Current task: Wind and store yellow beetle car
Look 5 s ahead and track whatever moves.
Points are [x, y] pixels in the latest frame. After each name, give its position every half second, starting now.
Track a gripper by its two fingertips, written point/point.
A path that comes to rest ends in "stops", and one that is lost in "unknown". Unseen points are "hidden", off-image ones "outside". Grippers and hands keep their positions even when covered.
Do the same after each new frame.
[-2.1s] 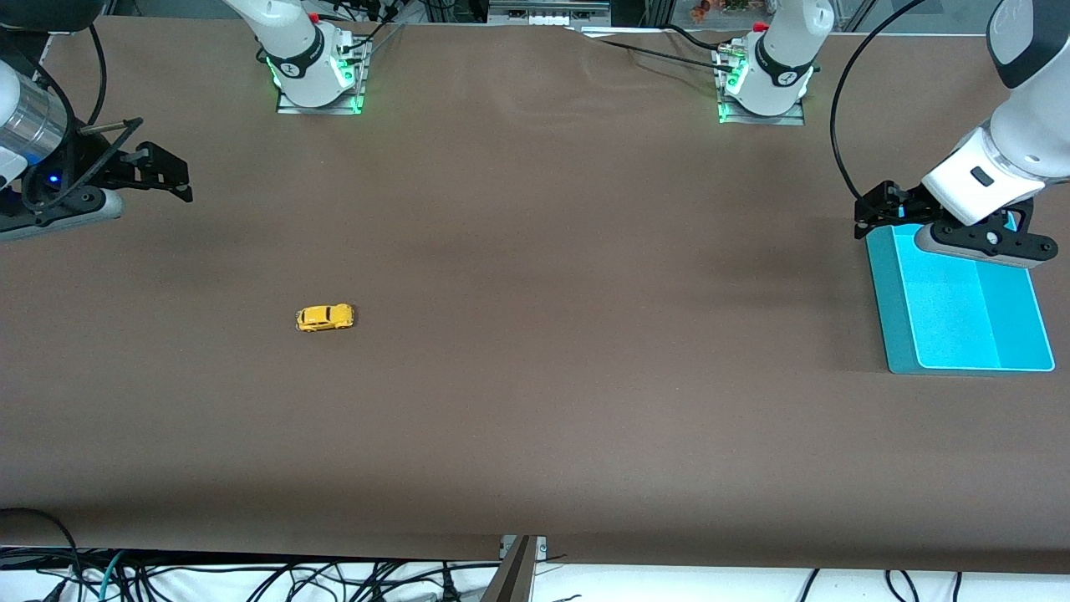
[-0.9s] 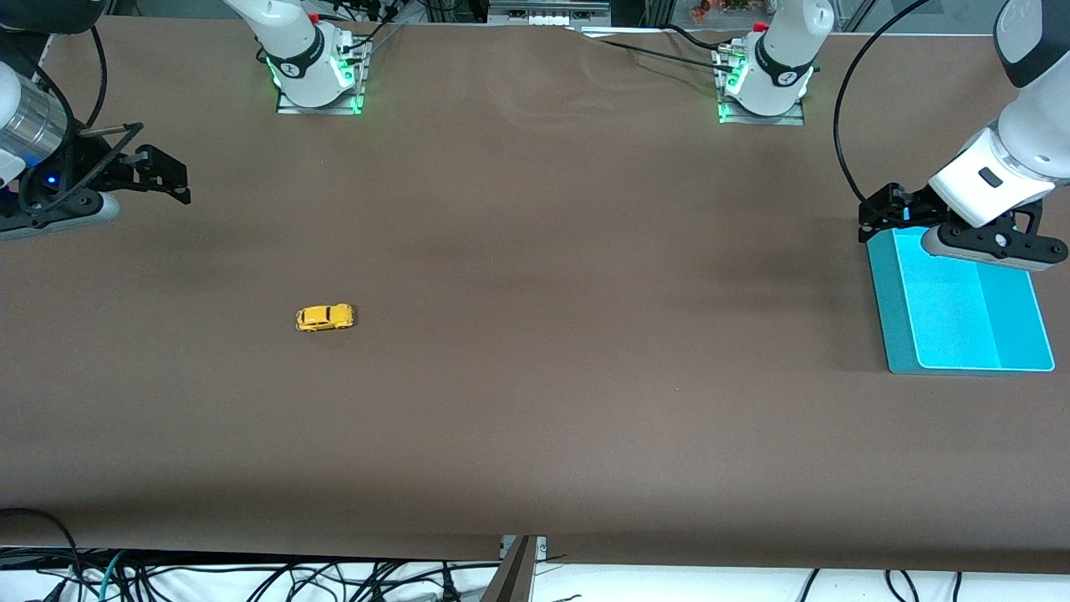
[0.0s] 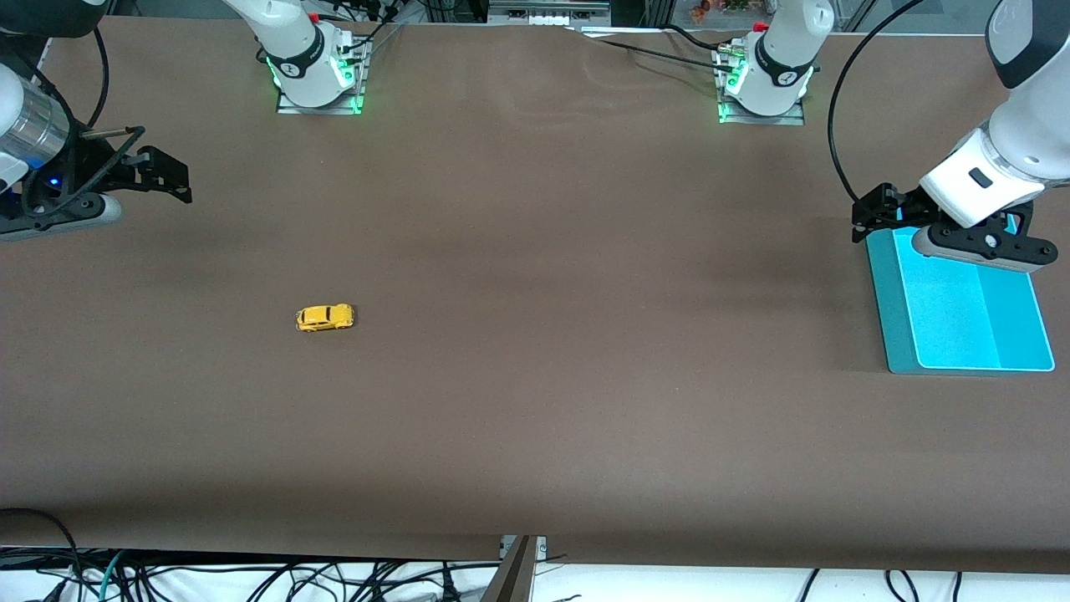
robot's right gripper: [119, 208]/[185, 197] [119, 208]/[185, 197] [119, 208]/[185, 197] [119, 208]/[185, 197] [161, 217]/[223, 198] [233, 282]/[272, 240] [291, 326]/[305, 280] [312, 336]/[317, 293] [319, 331]/[322, 295] [321, 324]/[322, 306] [321, 327]/[321, 310]

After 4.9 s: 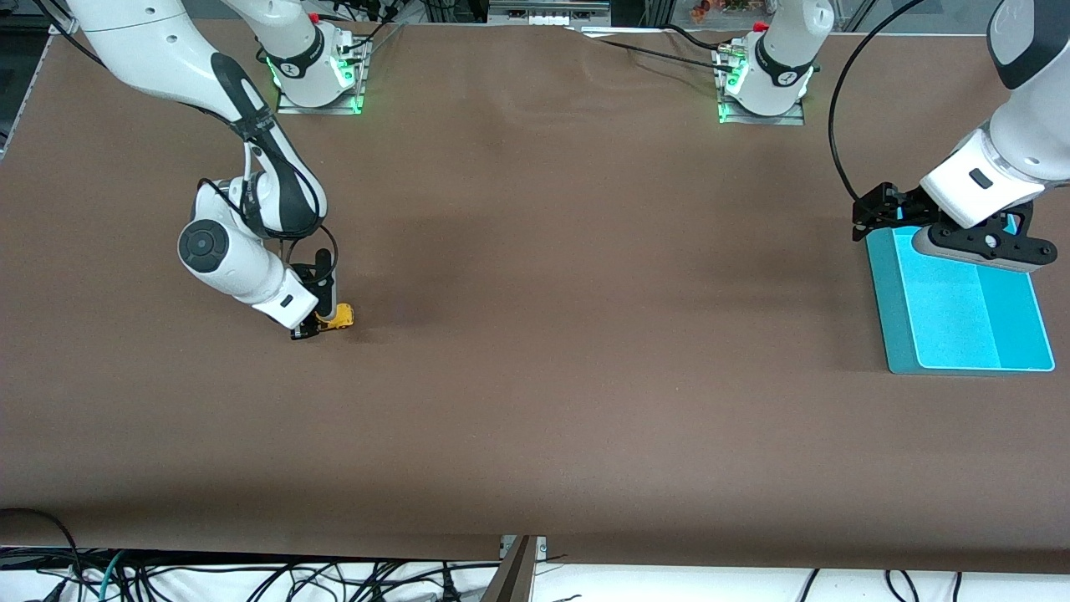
yellow beetle toy car: [326, 318] [307, 323] [283, 326] [249, 327] [231, 326] [254, 322] [413, 305] [674, 274] [807, 253] [833, 249] [833, 249]
robot's left gripper: [858, 234]/[922, 246] [858, 234]/[922, 246] [858, 234]/[922, 246] [858, 234]/[922, 246] [858, 234]/[922, 246] [858, 234]/[922, 246] [858, 234]/[922, 246] [858, 234]/[922, 246] [857, 232]/[920, 244] [847, 224]/[908, 236] [822, 207]/[877, 227]
robot's right gripper: [321, 326]/[321, 309] [300, 332]/[302, 314] [277, 334]/[278, 316] [235, 335]/[238, 318] [218, 334]/[221, 316] [231, 336]/[234, 312] [234, 349]/[237, 315] [201, 347]/[209, 300] [156, 302]/[180, 251] [118, 281]/[160, 236] [91, 220]/[152, 196]

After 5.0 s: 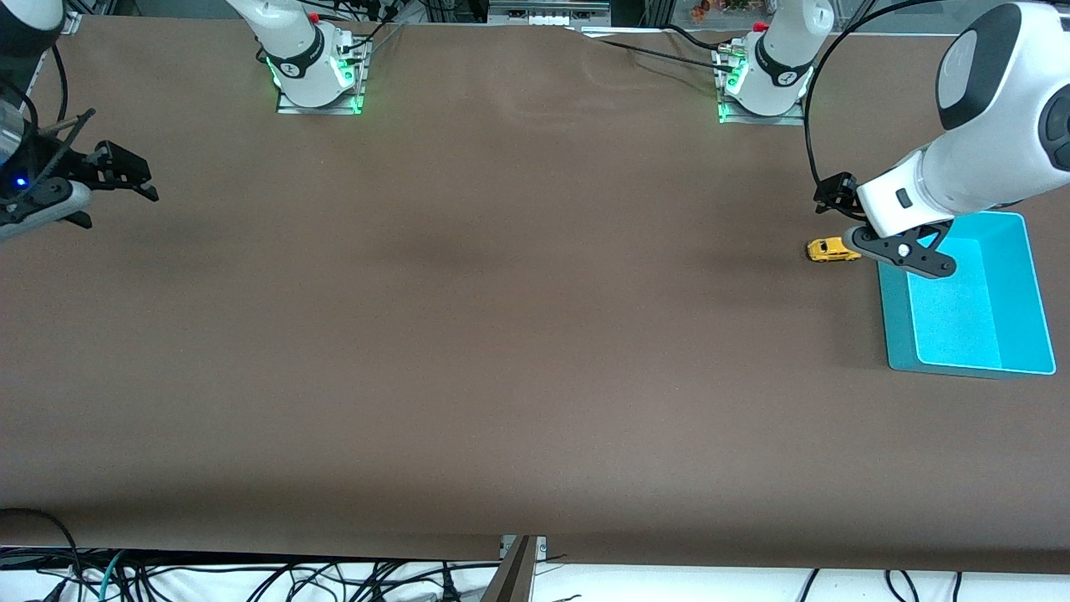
yellow beetle toy car: [833, 249] [833, 249] [833, 249] [833, 249] [833, 249] [833, 249] [824, 253] [833, 254] [883, 259] [936, 280] [943, 298]
robot's left gripper: [822, 207]/[878, 227] [828, 203]/[868, 238] [842, 214]/[866, 254] [831, 227]/[848, 266] [821, 230]/[837, 268] [834, 233]/[847, 269] [833, 246]/[838, 264] [825, 242]/[830, 261] [884, 243]/[890, 265] [962, 271]/[967, 292] [945, 290]/[949, 312]
robot's right gripper: [91, 221]/[152, 196] [80, 186]/[147, 175] [74, 175]/[143, 165] [73, 176]/[142, 167] [62, 177]/[134, 168] [62, 177]/[133, 169] [56, 180]/[128, 173] stops

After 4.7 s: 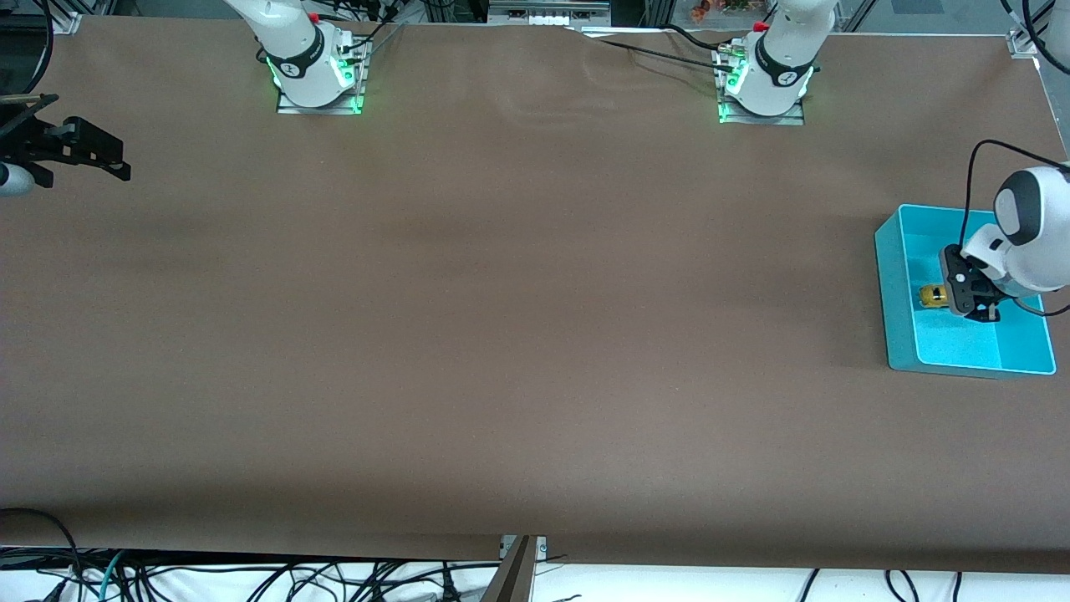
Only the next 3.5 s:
robot's left gripper: [952, 285]/[957, 305] [951, 287]/[958, 323] [1006, 245]/[1020, 295] [933, 224]/[965, 276] [843, 215]/[894, 255] [851, 233]/[910, 258] [835, 231]/[898, 238] [844, 235]/[906, 238]

